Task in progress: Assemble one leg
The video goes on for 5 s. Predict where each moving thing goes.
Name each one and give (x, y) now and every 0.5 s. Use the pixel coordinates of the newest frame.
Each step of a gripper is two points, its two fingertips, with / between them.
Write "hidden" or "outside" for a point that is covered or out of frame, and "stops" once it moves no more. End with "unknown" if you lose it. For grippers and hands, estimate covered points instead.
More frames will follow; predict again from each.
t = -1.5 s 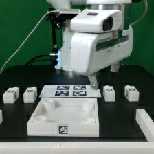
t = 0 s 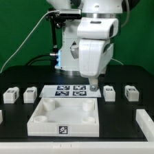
white square tabletop: (66, 116) (66, 116) (66, 116) (66, 116) (66, 116) (66, 117) (66, 118) (76, 121) (100, 125) (109, 125) (109, 126)
gripper: (93, 90)/(98, 82) (90, 91)/(95, 82) (78, 96)/(78, 87) (72, 101)/(73, 91) (72, 108)/(73, 97) (73, 104)/(73, 100) (73, 103)/(73, 102) (83, 106)/(83, 105) (102, 110)/(102, 108) (108, 109)/(108, 108) (108, 115)/(106, 106)

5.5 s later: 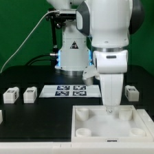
white table leg with markers: (132, 93) (132, 93) (132, 93) (132, 93) (132, 93) (132, 93) (132, 93) (132, 93) (131, 91) (130, 87) (129, 83)
gripper: (110, 110)/(109, 99) (107, 100)/(109, 90) (104, 100)/(115, 92) (121, 96)/(143, 92) (129, 96)/(150, 93) (126, 95)/(146, 93) (123, 98)/(143, 96) (123, 97)/(142, 95) (128, 96)/(137, 95) (128, 86)/(137, 85) (128, 81)/(137, 80)

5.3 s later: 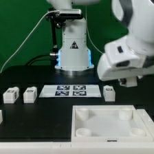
white table leg with markers: (128, 80) (116, 80) (107, 80) (110, 81) (117, 84) (124, 87) (129, 93) (141, 108) (140, 112) (138, 114) (136, 116)
gripper: (124, 82)/(134, 81) (102, 75)/(112, 73) (102, 77)/(113, 76) (106, 76)/(117, 74) (117, 76)/(130, 74) (117, 80)/(130, 78) (123, 87)/(137, 85) (133, 100)/(146, 98) (134, 105)/(147, 103) (133, 109)/(147, 107) (128, 108)/(142, 106)

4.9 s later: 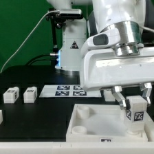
white square tabletop: (106, 125) (106, 125) (106, 125) (106, 125) (106, 125) (106, 125) (106, 125) (107, 125) (108, 125) (109, 125) (110, 125)
gripper: (128, 108)/(141, 106) (125, 106)/(150, 103) (121, 99)/(150, 96) (119, 86)/(149, 83) (117, 91)/(146, 85) (120, 94)/(149, 86) (124, 109)/(153, 101) (130, 111)/(147, 107) (132, 110)/(146, 108) (130, 107)/(144, 110) (138, 106)/(147, 111)

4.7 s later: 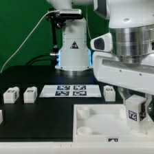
white table leg with markers: (137, 115) (138, 114) (138, 113) (138, 113) (138, 113) (139, 113) (140, 114) (141, 114) (137, 114) stops
gripper: (132, 107)/(144, 111) (138, 106)/(147, 111) (128, 106)/outside (125, 112)/outside (123, 113)/(153, 107) (131, 112)/(145, 109) (133, 111)/(147, 111) (136, 110)/(148, 114) (132, 108)/(153, 116) (127, 112)/outside (125, 116)/outside

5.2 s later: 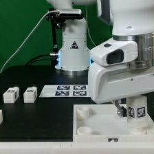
gripper: (126, 115)/(153, 108) (132, 112)/(148, 108) (131, 111)/(145, 109) (133, 110)/(147, 112) (135, 109)/(147, 113) (126, 109)/outside (124, 113)/(153, 108) (126, 112)/(150, 104) (130, 111)/(145, 107) (130, 110)/(145, 110) (131, 109)/(144, 112)

